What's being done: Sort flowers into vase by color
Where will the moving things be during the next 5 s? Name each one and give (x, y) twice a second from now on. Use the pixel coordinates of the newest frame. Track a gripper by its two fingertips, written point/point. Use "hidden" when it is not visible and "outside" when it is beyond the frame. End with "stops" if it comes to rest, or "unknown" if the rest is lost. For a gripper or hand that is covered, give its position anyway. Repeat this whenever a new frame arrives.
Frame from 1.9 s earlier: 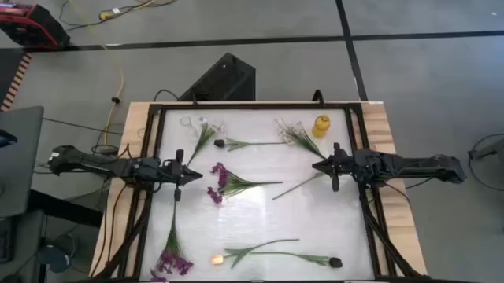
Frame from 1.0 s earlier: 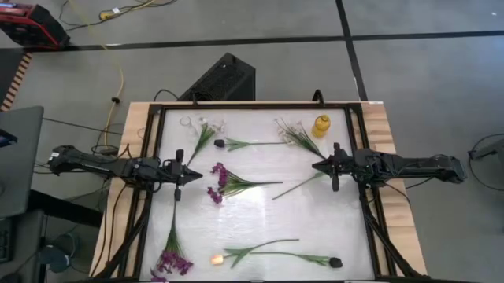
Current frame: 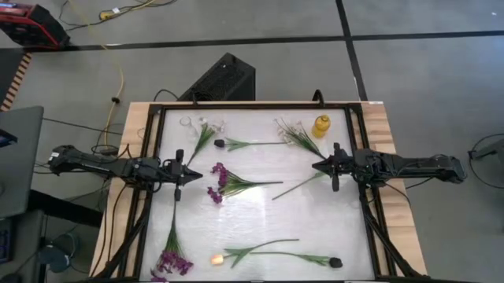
white flower bunch: (300, 138) (300, 138) (300, 138) (300, 138) (300, 138) (300, 138) (300, 138) (300, 138) (300, 138) (300, 137) (291, 129)
robot's left gripper: (203, 176)/(203, 176) (203, 176)/(203, 176) (203, 174)/(203, 174) (202, 164)/(202, 164) (203, 166)/(203, 166) (208, 170)/(208, 174) (209, 173)/(209, 179) stops
robot's right gripper: (312, 167)/(312, 165) (312, 167)/(312, 165) (312, 166)/(312, 165) (310, 154)/(311, 153) (308, 154)/(309, 153) (306, 152)/(308, 149) (310, 156)/(314, 152) (317, 158)/(324, 151) (318, 160)/(324, 154) (319, 157)/(319, 157) (310, 144)/(310, 144)

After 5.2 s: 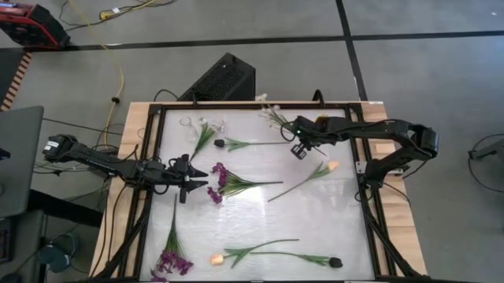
white flower bunch: (285, 123) (243, 116) (231, 90) (203, 82) (188, 83) (185, 84) (183, 85) (197, 97) (196, 108) stops
robot's left gripper: (208, 176)/(208, 182) (208, 177)/(208, 183) (208, 177)/(208, 183) (207, 177)/(208, 183) (207, 178)/(207, 184) (205, 183)/(205, 189) (205, 183)/(205, 188) (205, 184)/(205, 190) (205, 184)/(205, 190) (202, 168)/(204, 174) (189, 155)/(193, 160)
robot's right gripper: (301, 140)/(301, 140) (260, 135)/(260, 135) (224, 119)/(224, 119) (193, 108)/(193, 108) (184, 109)/(184, 109) (186, 104)/(186, 104) (186, 108)/(187, 107) (188, 119)/(191, 114) (208, 130)/(211, 120) (251, 148)/(253, 138) (264, 166)/(265, 153)

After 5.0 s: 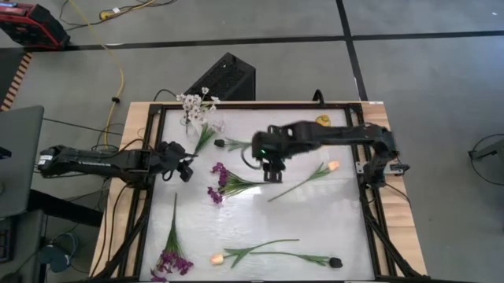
white flower bunch: (205, 138) (205, 138) (209, 138) (219, 142) (236, 148) (239, 156) (238, 164) (235, 165) (228, 155) (222, 146) (208, 134)
robot's left gripper: (189, 155)/(193, 160) (193, 152)/(197, 156) (195, 155)/(199, 158) (206, 148)/(206, 148) (222, 158)/(222, 158) (223, 175)/(223, 175) (221, 178)/(221, 178) (221, 177)/(221, 177) (221, 175)/(221, 178) (203, 161)/(205, 170) (196, 172)/(199, 181)
robot's right gripper: (264, 166)/(265, 153) (271, 169)/(274, 158) (274, 174)/(276, 163) (276, 183)/(277, 172) (275, 183)/(276, 172) (258, 194)/(258, 182) (235, 185)/(236, 171) (223, 182)/(222, 169) (221, 173)/(221, 172) (212, 157)/(213, 155) (191, 136)/(192, 135)

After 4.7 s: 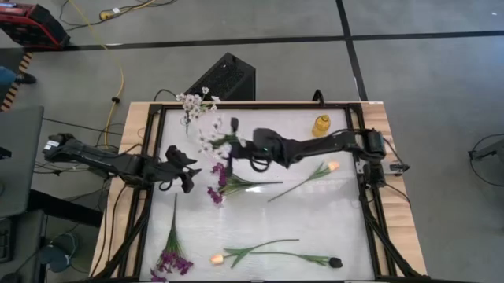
white flower bunch: (219, 142) (201, 128) (208, 86) (226, 35) (217, 53) (207, 71) (204, 73) (206, 70) (211, 63) (220, 50) (225, 63)
robot's left gripper: (197, 162)/(201, 169) (195, 180)/(196, 189) (195, 181)/(196, 190) (197, 181)/(198, 190) (198, 181)/(199, 190) (200, 182)/(201, 190) (200, 181)/(201, 190) (200, 181)/(201, 190) (200, 181)/(202, 190) (207, 169)/(207, 180) (168, 114)/(172, 126)
robot's right gripper: (203, 144)/(204, 143) (184, 131)/(185, 130) (190, 110)/(190, 108) (212, 45)/(212, 44) (203, 66)/(203, 65) (194, 84)/(194, 83) (192, 88)/(192, 88) (204, 70)/(204, 70) (197, 84)/(197, 83) (210, 56)/(210, 54) (209, 82)/(209, 81)

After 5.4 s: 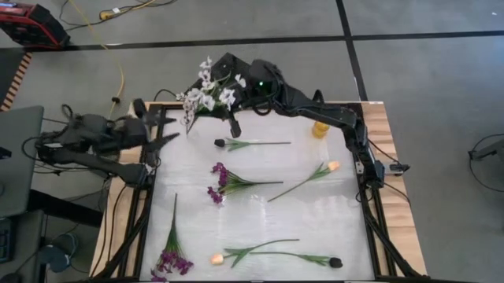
white flower bunch: (213, 93) (206, 108) (205, 110) (208, 116) (150, 75) (138, 74) (150, 72) (159, 70) (159, 81) (159, 83) (166, 86)
robot's left gripper: (178, 121)/(181, 133) (190, 129)/(192, 142) (192, 134)/(192, 140) (190, 136)/(190, 136) (163, 102)/(163, 102) (163, 100)/(163, 100) (173, 94)/(173, 94) (175, 101)/(175, 101) (176, 108)/(176, 108) (177, 110)/(177, 110) (180, 112)/(183, 113)
robot's right gripper: (197, 112)/(197, 111) (193, 129)/(193, 128) (192, 131)/(192, 129) (199, 133)/(196, 126) (232, 133)/(227, 121) (250, 145)/(245, 137) (261, 137)/(259, 135) (278, 118)/(278, 117) (292, 138)/(292, 137) (290, 160)/(289, 159) (286, 171)/(286, 170)

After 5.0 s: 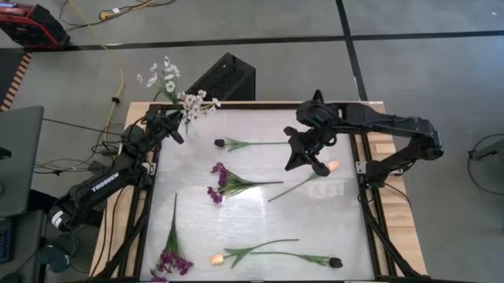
white flower bunch: (166, 86) (184, 105) stops
peach tulip: (308, 178) (308, 178) (308, 178) (308, 178) (308, 178) (308, 178) (308, 178) (308, 178) (303, 178) (283, 172) (262, 163)
robot's left gripper: (180, 112)/(183, 113) (182, 114)/(187, 118) (181, 120)/(186, 124) (174, 132)/(177, 136) (179, 161)/(180, 166) (194, 179)/(192, 185) (195, 177)/(194, 184) (197, 174)/(196, 181) (197, 174)/(196, 181) (202, 168)/(202, 175) (221, 172)/(222, 178)
robot's right gripper: (286, 171)/(286, 170) (288, 172)/(287, 171) (289, 173)/(288, 172) (287, 173)/(286, 171) (292, 190)/(292, 190) (306, 185)/(306, 184) (305, 184)/(304, 181) (306, 182)/(305, 178) (306, 183)/(306, 182) (282, 167)/(282, 167) (248, 168)/(248, 168)

